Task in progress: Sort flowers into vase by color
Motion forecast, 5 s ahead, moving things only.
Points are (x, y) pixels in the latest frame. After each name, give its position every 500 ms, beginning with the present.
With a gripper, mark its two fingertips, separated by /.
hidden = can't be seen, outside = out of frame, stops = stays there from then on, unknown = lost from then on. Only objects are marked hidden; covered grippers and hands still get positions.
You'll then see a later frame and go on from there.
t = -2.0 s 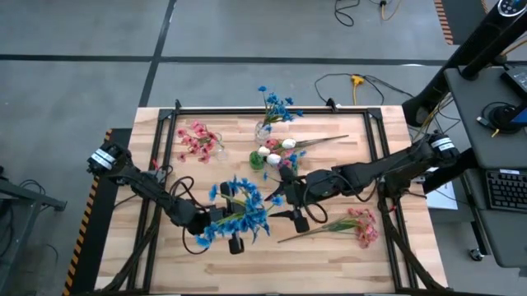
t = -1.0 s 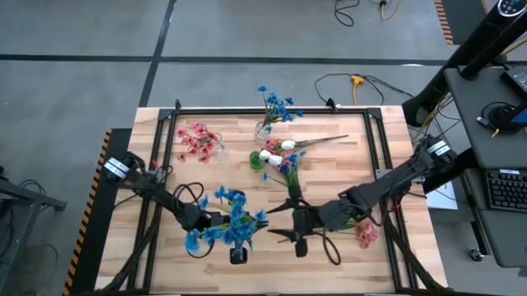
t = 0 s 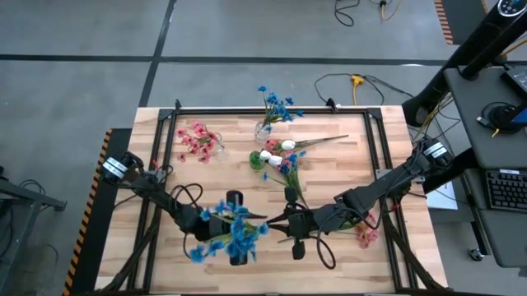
blue flower bunch: (231, 232) (227, 229) (226, 225) (223, 217) (213, 186) (208, 112) (214, 70) (224, 62) (221, 69) stops
robot's left gripper: (267, 218)/(268, 227) (263, 211)/(265, 230) (267, 218)/(268, 227) (266, 213)/(266, 213) (254, 187)/(254, 187) (242, 106)/(242, 106) (238, 69)/(238, 69) (247, 85)/(247, 85) (244, 89)/(244, 89) (246, 87)/(246, 87) (251, 81)/(251, 81)
robot's right gripper: (264, 223)/(264, 223) (266, 223)/(266, 223) (266, 223)/(266, 223) (267, 224)/(267, 217) (281, 218)/(281, 202) (283, 211)/(282, 195) (282, 165)/(285, 152) (286, 152)/(289, 140) (295, 152)/(299, 140) stops

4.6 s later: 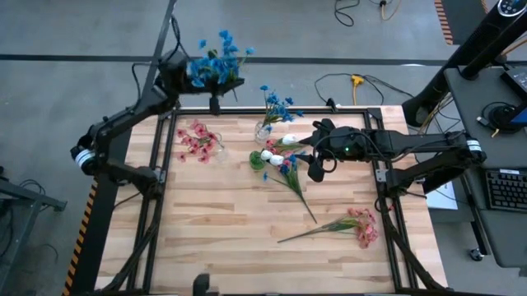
blue flower bunch: (220, 66) (223, 69) (227, 73) (232, 78) (237, 81) (238, 79) (237, 79) (242, 77) (246, 76) (247, 82) (247, 90)
robot's left gripper: (244, 82)/(244, 82) (251, 80)/(251, 80) (247, 85)/(247, 85) (253, 98)/(253, 98) (259, 100)/(259, 100) (260, 98)/(260, 98) (260, 97)/(260, 97) (253, 90)/(253, 100) (224, 81)/(229, 97) (204, 80)/(208, 95) (195, 79)/(199, 95)
robot's right gripper: (295, 154)/(298, 143) (295, 154)/(298, 143) (305, 145)/(311, 135) (289, 121)/(294, 106) (257, 105)/(262, 86) (243, 100)/(246, 85) (245, 91)/(246, 90) (247, 89)/(247, 89) (254, 81)/(254, 81) (248, 97)/(248, 97) (252, 98)/(252, 98)

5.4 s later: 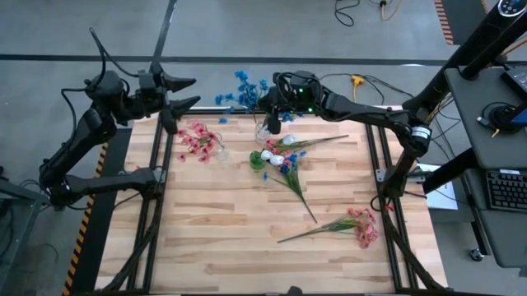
blue flower bunch: (246, 98) (250, 97) (249, 95) (249, 95) (249, 95) (249, 95) (250, 96) (250, 95) (249, 94) (250, 96) (255, 109)

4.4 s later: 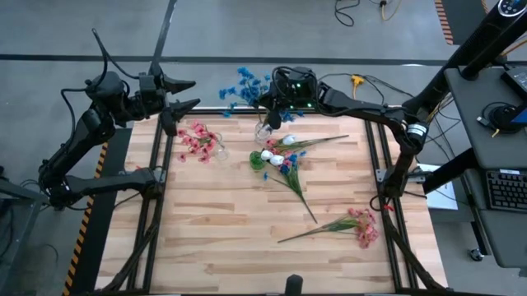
blue flower bunch: (249, 93) (254, 106) (259, 120) (263, 131) stops
robot's left gripper: (195, 84)/(200, 100) (196, 85)/(200, 100) (196, 85)/(200, 101) (196, 85)/(200, 101) (208, 104)/(210, 121) (213, 134)/(214, 152) (216, 172)/(217, 191) (231, 213)/(230, 232) (227, 224)/(230, 243) (248, 260)/(249, 278) (292, 244)/(293, 259)
robot's right gripper: (253, 101)/(254, 100) (253, 104)/(254, 97) (259, 105)/(261, 95) (264, 99)/(266, 89) (275, 95)/(278, 85) (303, 124)/(310, 114) (317, 174)/(320, 163) (323, 210)/(323, 199) (329, 225)/(329, 213) (338, 238)/(338, 226) (335, 244)/(335, 231)

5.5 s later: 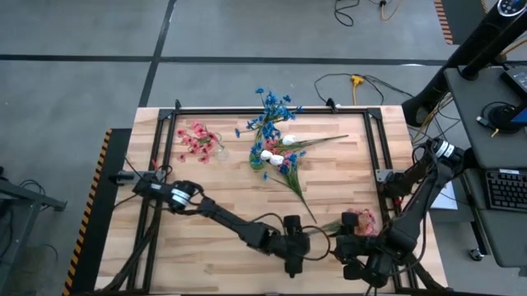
pink flower bunch: (343, 227) (341, 225) (339, 223) (326, 222) (314, 246) (306, 286) (295, 270) (298, 256) (305, 242) (308, 233) (304, 236)
robot's left gripper: (309, 234)/(310, 248) (309, 225)/(311, 234) (308, 228)/(308, 228) (292, 230)/(292, 231) (266, 245)/(266, 245) (256, 277)/(256, 277) (248, 264)/(248, 264) (243, 253)/(243, 253) (256, 239)/(256, 239) (260, 232)/(260, 232) (260, 230)/(260, 230)
robot's right gripper: (328, 251)/(328, 239) (326, 252)/(326, 240) (324, 259)/(324, 246) (329, 260)/(330, 246) (329, 260)/(329, 246) (325, 249)/(327, 236) (303, 233)/(305, 221) (289, 237)/(288, 224) (288, 238)/(286, 224) (277, 237)/(276, 223) (266, 240)/(266, 230)

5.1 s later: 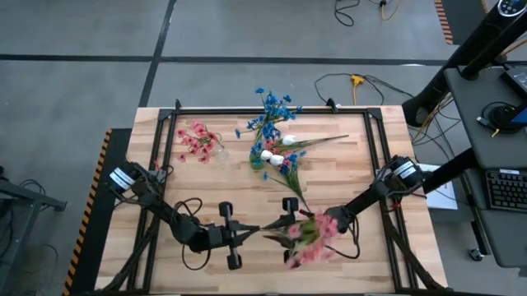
pink flower bunch: (303, 238) (279, 230) (263, 226) (257, 226) (252, 219) (245, 212) (224, 199) (203, 186) (197, 166) (195, 144) (193, 127)
robot's left gripper: (260, 226)/(260, 226) (250, 215)/(254, 226) (256, 214)/(261, 232) (264, 211)/(268, 228) (268, 212)/(270, 223) (268, 216)/(268, 217) (246, 209)/(246, 209) (224, 178)/(224, 179) (210, 134)/(210, 134) (209, 123)/(209, 123) (210, 117)/(210, 117)
robot's right gripper: (264, 237)/(264, 232) (261, 230)/(261, 230) (254, 223)/(254, 223) (253, 221)/(253, 221) (253, 222)/(253, 220) (254, 226)/(254, 216) (262, 223)/(262, 211) (265, 221)/(265, 210) (265, 221)/(265, 209) (264, 216)/(265, 204) (265, 216)/(266, 205)

